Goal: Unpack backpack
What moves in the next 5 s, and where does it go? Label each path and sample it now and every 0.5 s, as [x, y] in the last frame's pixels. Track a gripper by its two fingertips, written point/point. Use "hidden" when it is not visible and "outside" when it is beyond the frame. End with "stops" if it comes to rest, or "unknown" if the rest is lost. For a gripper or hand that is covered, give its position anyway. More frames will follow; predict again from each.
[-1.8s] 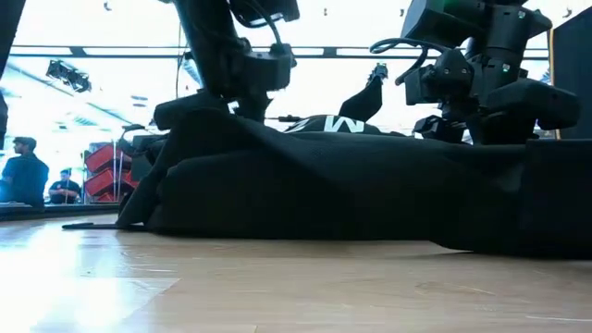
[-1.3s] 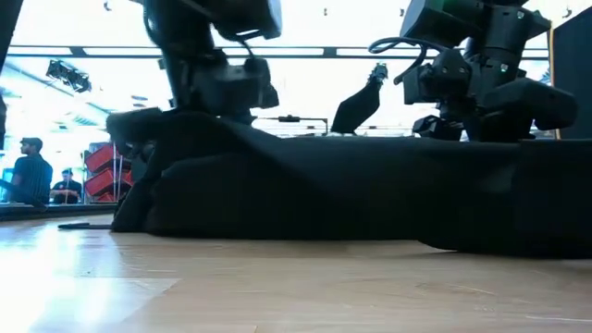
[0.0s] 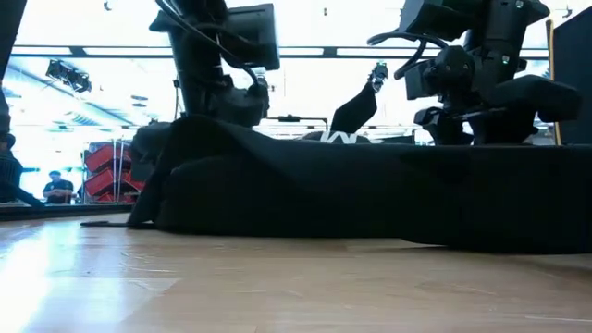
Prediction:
black backpack with white lettering: [372, 190] [372, 189] [365, 178] [361, 179] [356, 181] [358, 181] [367, 176] [372, 173] [358, 177] [341, 182] [360, 177]
robot's left gripper: [230, 176]/[216, 184] [238, 191]/[223, 199] [263, 180]/[247, 189] [276, 193]/[259, 201] [254, 192]/[239, 199] [250, 234]/[244, 237] [302, 170]/[302, 170] [286, 142]/[286, 142] [223, 207]/[223, 207] [196, 216]/[196, 216] [252, 183]/[252, 183]
robot's right gripper: [470, 189]/[444, 185] [460, 187]/[435, 183] [448, 184]/[425, 181] [432, 180]/[412, 177] [432, 180]/[412, 177] [426, 177]/[407, 175] [407, 166]/[391, 164] [438, 155]/[417, 151] [519, 193]/[495, 189] [453, 185]/[442, 176] [423, 176]/[409, 167]

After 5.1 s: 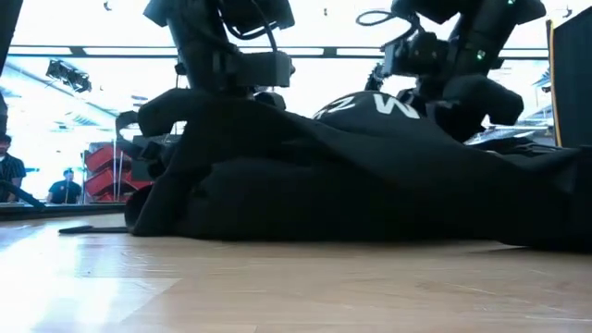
black backpack with white lettering: [364, 176] [377, 170] [390, 165] [400, 162] [400, 168] [398, 172] [399, 173] [405, 174] stops
robot's left gripper: [253, 181]/[253, 181] [283, 147]/[283, 147] [299, 137]/[299, 137] [302, 136]/[301, 136] [299, 137]/[287, 146] [297, 135]/[286, 146] [312, 182]/[294, 196] [316, 180]/[316, 181] [315, 126]/[315, 126] [301, 131]/[301, 131] [270, 135]/[260, 140]
robot's right gripper: [413, 170]/[398, 162] [391, 122]/[368, 125] [413, 55]/[372, 78] [417, 52]/[381, 72] [406, 84]/[375, 95] [402, 86]/[373, 97] [400, 87]/[373, 97] [400, 88]/[370, 98] [400, 97]/[374, 103] stops

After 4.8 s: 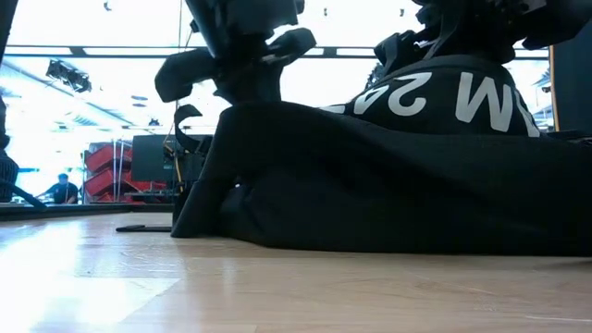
black backpack with white lettering: [407, 170] [407, 170] [407, 171] [406, 172] [405, 174] [419, 171] [434, 167] [444, 163] [446, 160] [441, 162] [434, 166]
white mesh pouch with orange trim: hidden hidden hidden hidden hidden hidden hidden hidden hidden [388, 107] [379, 46]
robot's left gripper: [280, 131]/[276, 134] [291, 125]/[276, 135] [300, 126]/[270, 144] [317, 141]/[286, 164] [343, 173]/[314, 200] [367, 173]/[351, 194] [384, 143]/[384, 143] [388, 90]/[388, 90] [403, 50]/[403, 50] [389, 24]/[389, 24] outside
robot's right gripper: [401, 98]/[372, 105] [399, 98]/[371, 104] [400, 98]/[370, 105] [399, 98]/[371, 104] [393, 95]/[364, 103] [385, 90]/[361, 99] [380, 97]/[356, 99] [383, 105]/[374, 108] [363, 102]/[352, 107] [341, 76]/[338, 77] outside

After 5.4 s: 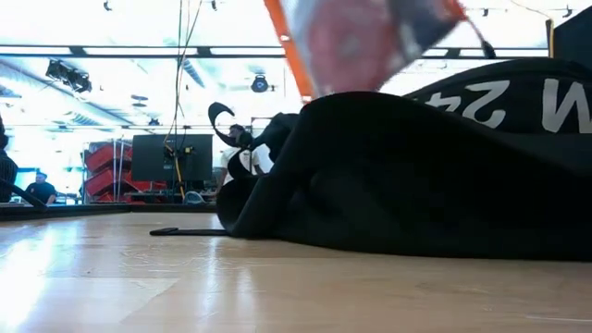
white mesh pouch with orange trim: [359, 19] [236, 50] [159, 94] [129, 123] [112, 142] [103, 161] [97, 201] stops
robot's left gripper: outside outside outside [140, 47]/[140, 47] [112, 95]/[106, 95] [146, 52]/[134, 51] [180, 29]/[169, 17] [248, 56]/[246, 51] [276, 103]/[273, 109] [314, 76]/[310, 80] [380, 107]/[385, 107]
robot's right gripper: outside outside outside [86, 49]/[86, 52] [105, 95]/[101, 103] outside [274, 56]/[240, 86] [332, 147]/[303, 172] [337, 72]/[321, 94] [389, 52]/[374, 72] [450, 89]/[420, 118]

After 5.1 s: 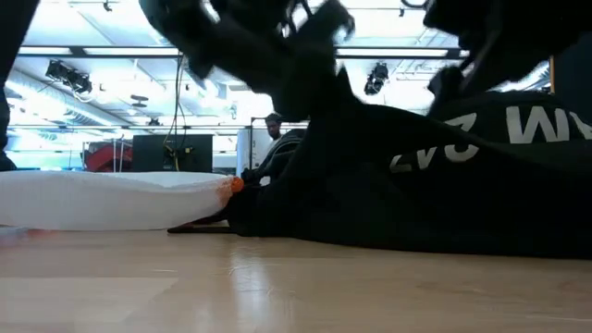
black backpack with white lettering: [429, 179] [413, 192] [407, 190] [401, 187] [400, 190] [388, 189] [385, 187] [394, 183] [405, 177] [416, 172] [411, 176]
white mesh pouch with orange trim: [97, 201] [92, 201] [84, 201] [76, 201] [74, 201] [67, 201] [65, 201] [66, 201] stops
robot's left gripper: [388, 132]/[392, 135] [360, 211]/[351, 214] [317, 243]/[308, 243] [341, 197]/[337, 197] [323, 138]/[322, 139] [361, 114]/[361, 116] [361, 174]/[359, 180] [349, 171]/[355, 184] [338, 159]/[346, 171] [324, 131]/[332, 144] [340, 81]/[349, 90]
robot's right gripper: [460, 104]/[426, 130] [412, 210]/[405, 199] [370, 185]/[378, 176] [381, 86]/[373, 98] [427, 186]/[412, 188] [418, 244]/[401, 235] [418, 228]/[398, 222] [436, 228]/[405, 224] [466, 201]/[433, 210] [532, 139]/[492, 162] [567, 167]/[529, 180]

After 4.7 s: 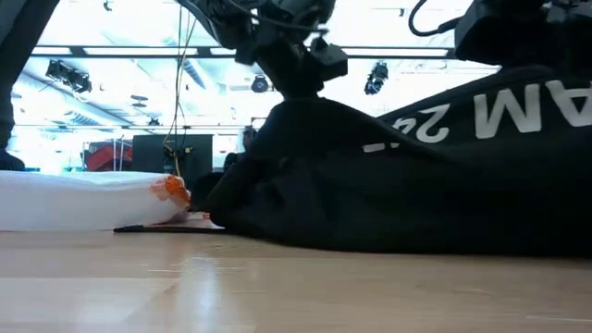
black backpack with white lettering: [416, 172] [407, 179] [405, 183] [405, 174] [404, 166] [400, 165] [400, 172] [402, 179] [404, 178] [395, 178] [382, 181]
robot's left gripper: [319, 113]/[328, 124] [337, 76]/[345, 86] [316, 146]/[318, 148] [311, 144]/[305, 140] [336, 102]/[330, 98] [362, 50]/[360, 47] [328, 162]/[322, 162] [275, 185]/[273, 185] [349, 102]/[349, 102] [426, 141]/[426, 142] [427, 197]/[427, 197]
robot's right gripper: [566, 138]/[522, 163] [590, 183]/[555, 193] outside [523, 211]/[519, 208] [360, 130]/[360, 130] [410, 119]/[406, 123] [482, 170]/[476, 172] [584, 219]/[574, 218] [584, 230]/[574, 228] [513, 213]/[508, 212] [513, 210]/[507, 211]

